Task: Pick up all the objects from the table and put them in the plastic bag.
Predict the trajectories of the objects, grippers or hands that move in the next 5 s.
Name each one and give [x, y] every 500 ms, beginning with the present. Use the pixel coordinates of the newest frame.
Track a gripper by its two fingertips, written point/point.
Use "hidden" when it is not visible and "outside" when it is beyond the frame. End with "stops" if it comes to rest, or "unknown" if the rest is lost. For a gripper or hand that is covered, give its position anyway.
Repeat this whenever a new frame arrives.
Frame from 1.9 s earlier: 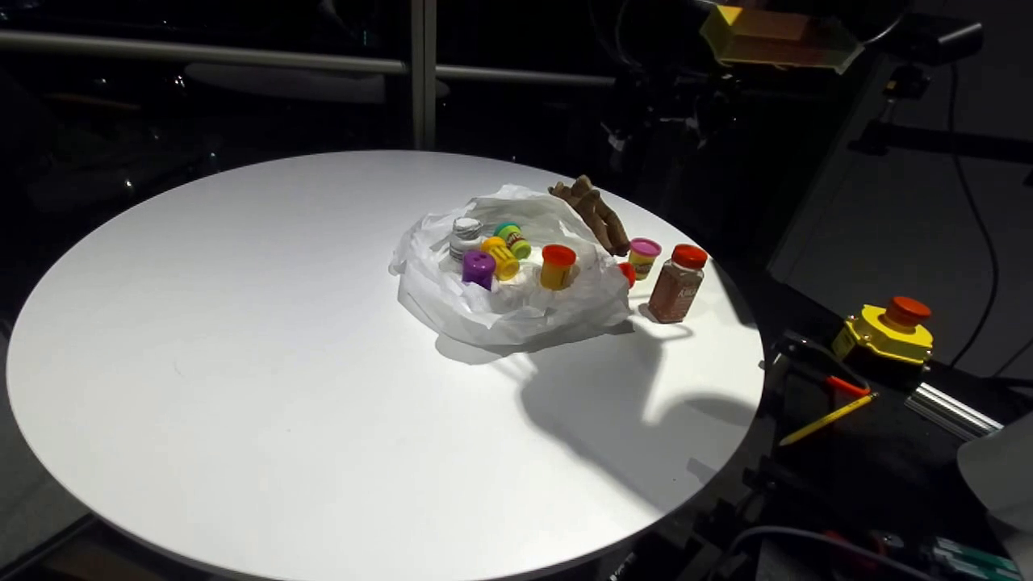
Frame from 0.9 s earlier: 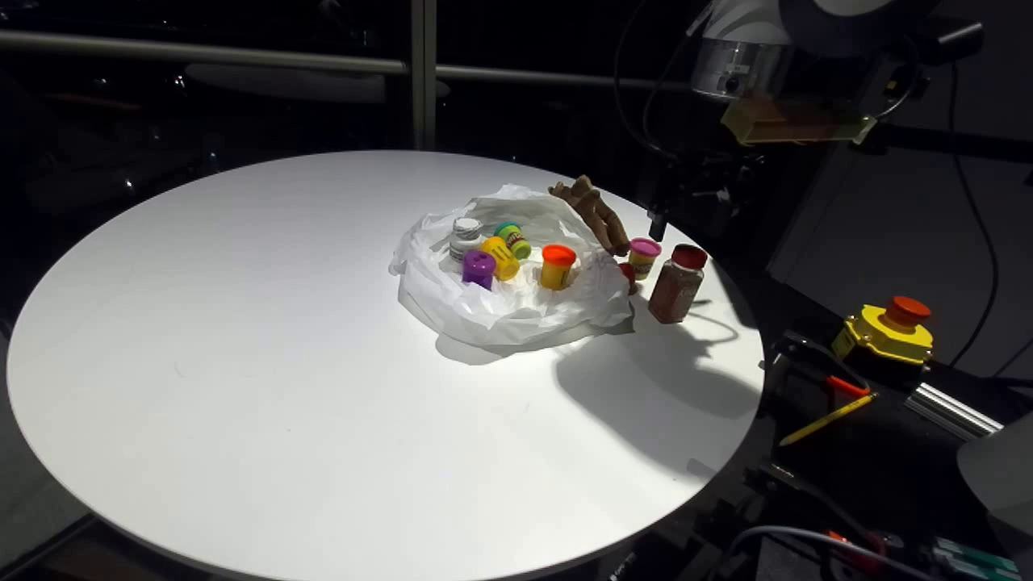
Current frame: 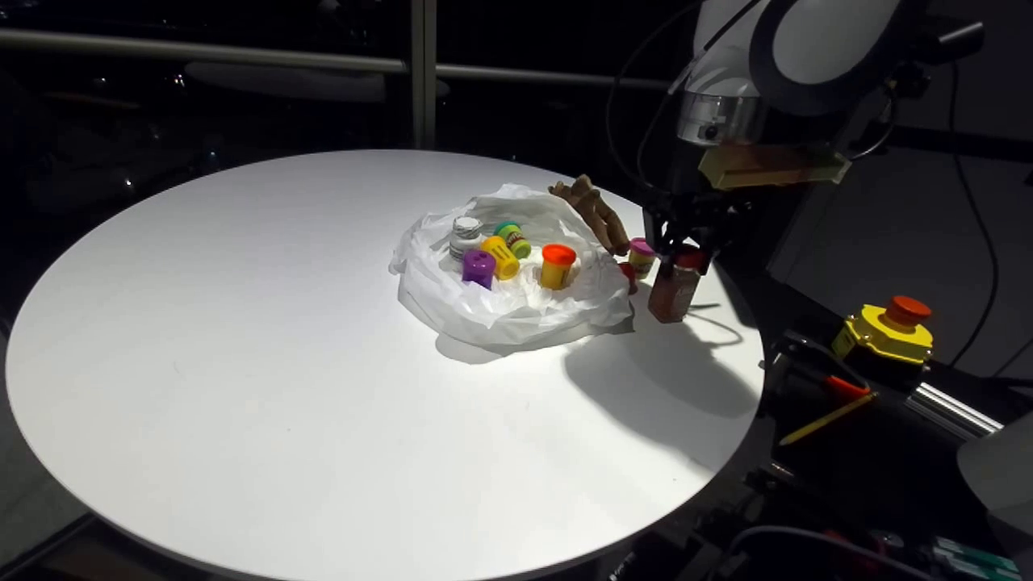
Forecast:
spice jar with red lid: [678, 284] [675, 275] [673, 207] [590, 209] [529, 245] [503, 262] stops
gripper: [698, 270]/[666, 275] [695, 265]/[665, 269] [694, 187]/[662, 192] [607, 164]/[573, 168] [549, 241]/[517, 245] [521, 251]/[488, 252] [548, 212]/[488, 214] [619, 216]/[562, 214] [663, 221]/[608, 218] [679, 229]/[625, 226] [680, 248]/[626, 244]

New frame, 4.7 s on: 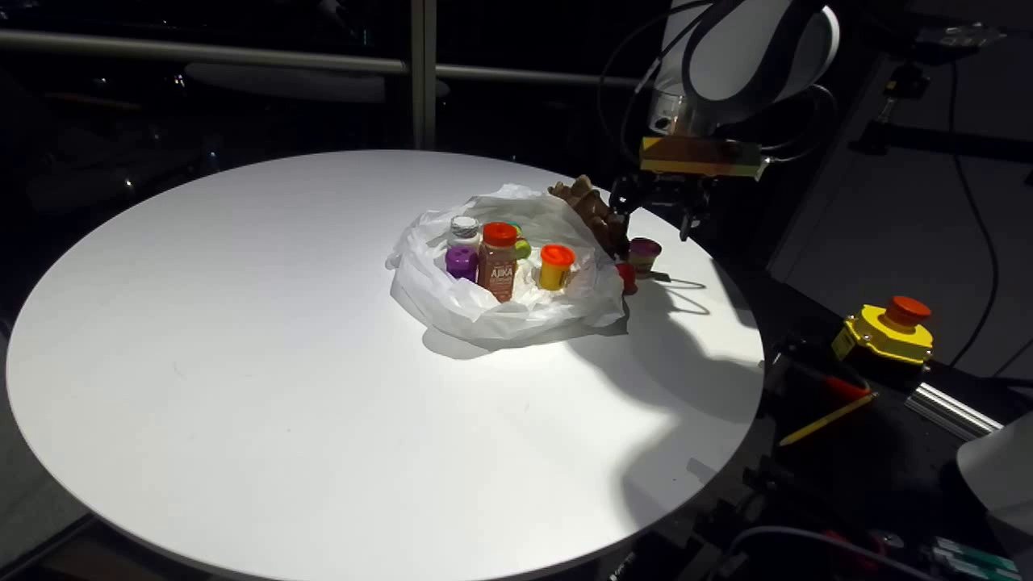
spice jar with red lid: [497, 263] [497, 263] [497, 263] [497, 263] [497, 263] [497, 263] [479, 257] stops
Play-Doh tub with pink lid: [642, 258] [648, 252] [653, 245] [658, 235] [647, 179] [573, 240] [533, 248] [524, 258] [520, 269] [516, 278] [516, 278]
purple tub: [462, 265] [462, 265] [462, 265] [462, 265] [462, 265] [462, 265] [446, 258] stops
gripper: [681, 237]/[626, 234] [677, 249]/[624, 245] [660, 257]/[627, 255] [674, 235]/[646, 232] [658, 178]/[627, 177] [585, 236]/[554, 237] [543, 251]/[513, 250] [536, 252]/[505, 250] [557, 255]/[498, 250] [595, 188]/[535, 181] [655, 204]/[593, 203]

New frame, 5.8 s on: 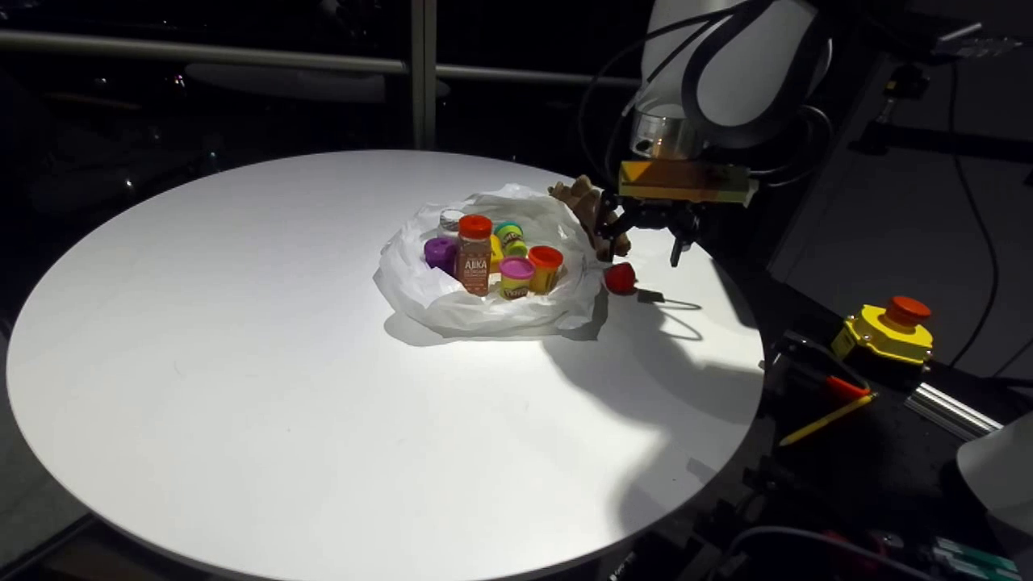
red toy strawberry: [621, 278] [621, 278] [621, 278] [620, 283] [621, 285] [615, 286] [613, 286] [619, 284] [623, 270] [587, 230] [555, 204]
gripper: [671, 262]/[613, 258] [647, 271]/[592, 265] [640, 278]/[596, 270] [627, 275]/[614, 272] [632, 279]/[618, 276] [646, 286]/[599, 277] [643, 291]/[586, 280] [629, 295]/[598, 289] [656, 290]/[625, 284] [625, 234]/[594, 227] [562, 215]/[532, 207]

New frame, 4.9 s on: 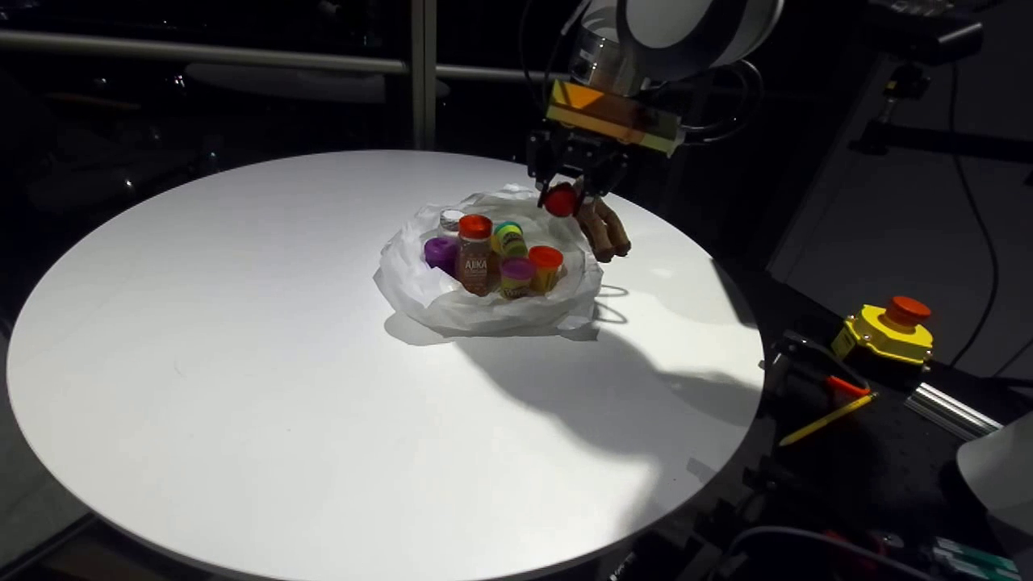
red toy strawberry: [560, 200] [541, 217] [554, 252] stops
brown plush moose: [592, 221] [592, 221] [592, 221] [592, 221] [592, 221] [592, 219] [590, 185] [589, 151] [571, 112] [518, 141] [501, 203]
gripper: [574, 212]/[543, 204] [554, 223]/[523, 217] [589, 191]/[537, 177] [630, 171]/[579, 160] [623, 198]/[574, 194] [621, 206]/[583, 209] [609, 212]/[597, 212] [626, 170]/[619, 170] [593, 103]/[585, 102] [533, 107]/[523, 106] [527, 202]/[518, 202]

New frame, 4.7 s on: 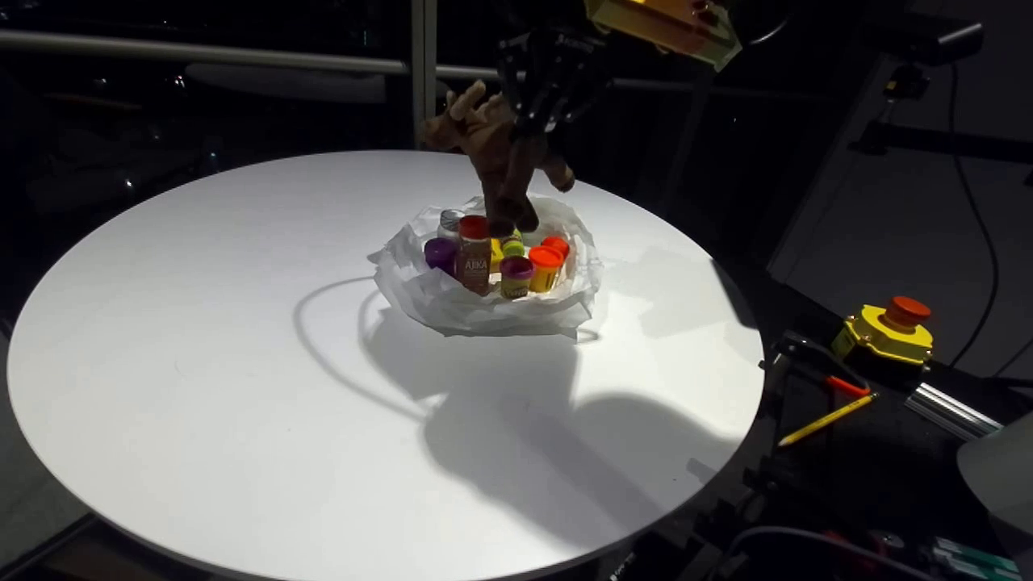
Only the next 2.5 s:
brown plush moose: [500, 155] [502, 222] [502, 213] [511, 224] [521, 243] [520, 241]
gripper: [526, 144]/[516, 143] [528, 212]/[519, 212] [527, 203]/[519, 203] [541, 207]/[513, 207] [555, 194]/[499, 196] [588, 128]/[531, 128]

